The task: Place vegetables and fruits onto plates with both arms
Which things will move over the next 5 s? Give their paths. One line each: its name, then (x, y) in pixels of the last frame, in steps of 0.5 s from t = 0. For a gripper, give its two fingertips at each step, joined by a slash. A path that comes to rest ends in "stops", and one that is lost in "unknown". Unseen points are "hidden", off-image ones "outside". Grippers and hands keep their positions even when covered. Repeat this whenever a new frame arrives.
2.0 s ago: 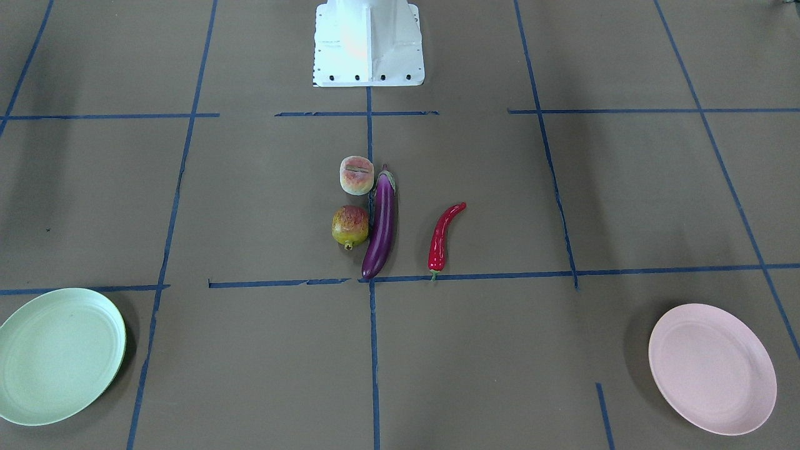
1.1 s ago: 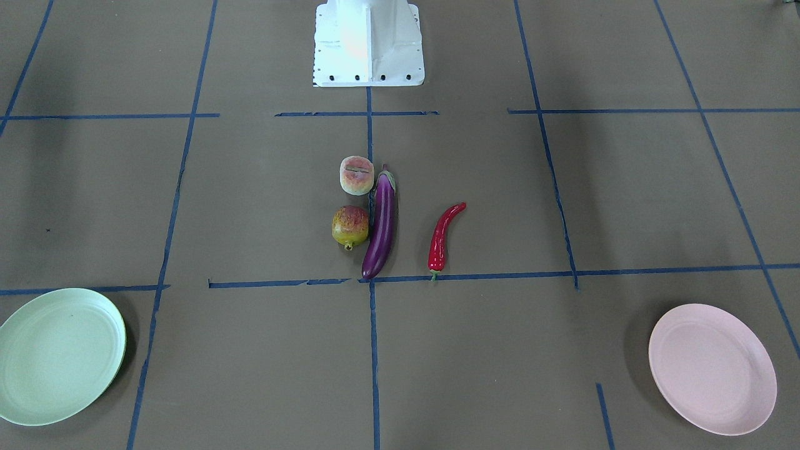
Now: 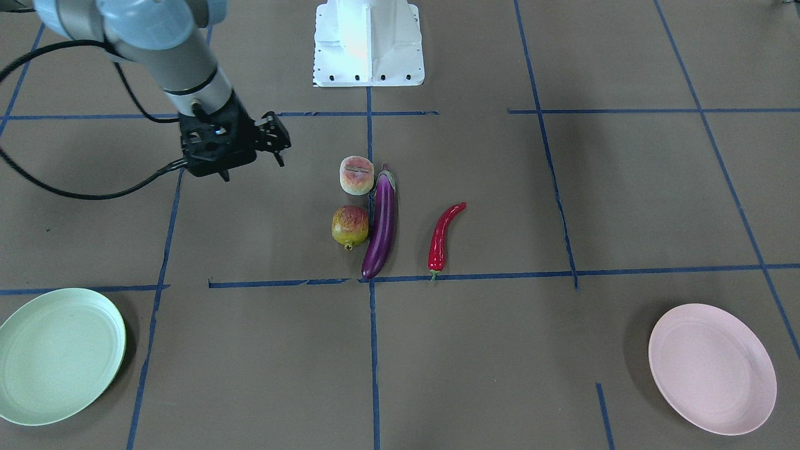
pale peach: (356, 175) (356, 175) (356, 175) (351, 177) (312, 189) (273, 202) (226, 220) (155, 257) (84, 293) (37, 318) (30, 324)
robot's left gripper: outside outside outside outside outside outside outside outside outside outside outside/(767, 181)
robot's right gripper: (281, 164)/(231, 179) (374, 170)/(328, 175) (385, 172)/(342, 173) (377, 176)/(336, 177) (374, 176)/(342, 177) (343, 172)/(306, 174) (212, 231)/(167, 243) (104, 296)/(61, 316) (63, 307)/(21, 327) (39, 311)/outside outside

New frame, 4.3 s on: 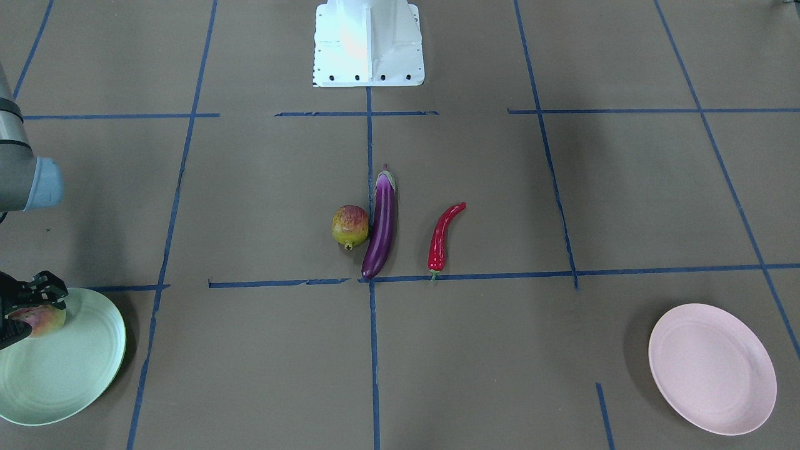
pale peach: (40, 316) (33, 322) (26, 328) (20, 333) stops
purple eggplant: (381, 224) (381, 224) (381, 224) (381, 224) (381, 224) (381, 224) (410, 234) (464, 252) (556, 298) (643, 336) (711, 358)
robot's left gripper: outside outside/(797, 171) (744, 216)/(696, 201) (572, 213)/(527, 204) (446, 200)/(403, 200) (407, 201)/(365, 204) (400, 207)/(371, 208) (427, 212)/(412, 214) (568, 274)/(553, 281) (715, 337)/(699, 342) (742, 349)/(718, 354)
robot's right gripper: (59, 308)/(8, 332) outside outside outside stops

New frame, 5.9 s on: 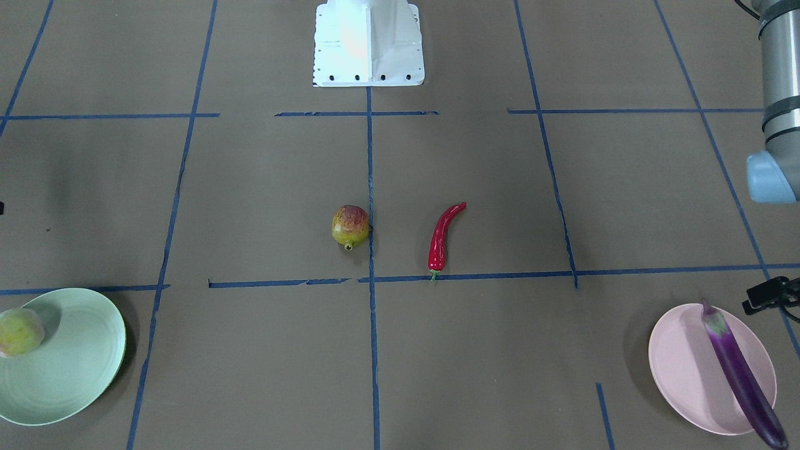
red-green pomegranate: (350, 226) (350, 226) (350, 226) (350, 226) (350, 226) (313, 242) (222, 283) (131, 323) (79, 343) (62, 344) (61, 347)
robot's left gripper: (798, 305)/(747, 304) (789, 281)/(737, 280) (786, 280)/(734, 278) (784, 280)/(732, 278) (782, 280)/(730, 278) (780, 279)/(728, 278) (768, 278)/(717, 278) (762, 278)/(711, 277) (760, 277)/(710, 277) (753, 277)/(703, 276) (668, 273)/(621, 268)
robot's right gripper: (24, 213)/outside (195, 215)/(141, 231) (330, 217)/(280, 224) (380, 225)/(333, 229) (379, 230)/(335, 235) (372, 227)/(331, 232) (338, 253)/(298, 258) (178, 316)/(129, 333) (95, 342)/(48, 364) (86, 342)/(31, 365) (8, 321)/outside

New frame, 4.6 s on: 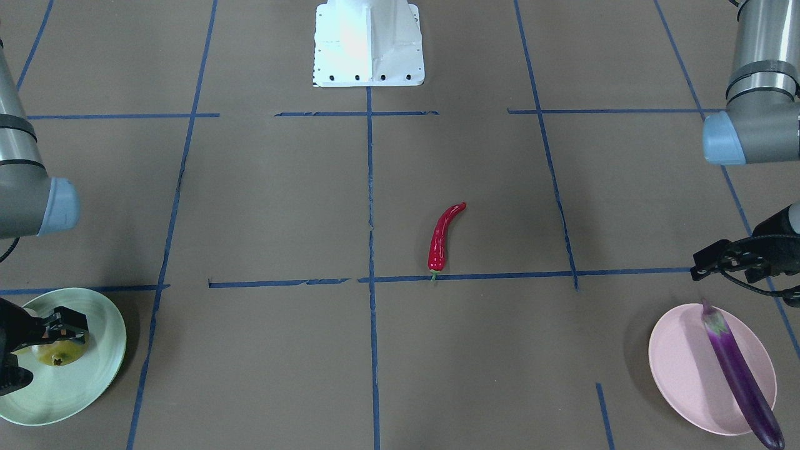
red chili pepper: (441, 235) (441, 235) (441, 235) (441, 235) (464, 248) (505, 272) (547, 296) (596, 317) (649, 337) (681, 349) (680, 349)
robot's left gripper: (747, 278)/(697, 276) (642, 271)/(596, 265) (524, 250)/(479, 243) (458, 237)/(417, 232) (443, 241)/(415, 239) (464, 261)/(453, 261) (586, 315)/(574, 318) (673, 335)/(661, 339) (711, 344)/(695, 347) (770, 325)/(717, 326) (794, 248)/(742, 244)
robot's right gripper: (81, 342)/(20, 365) outside outside outside outside outside outside outside outside outside outside

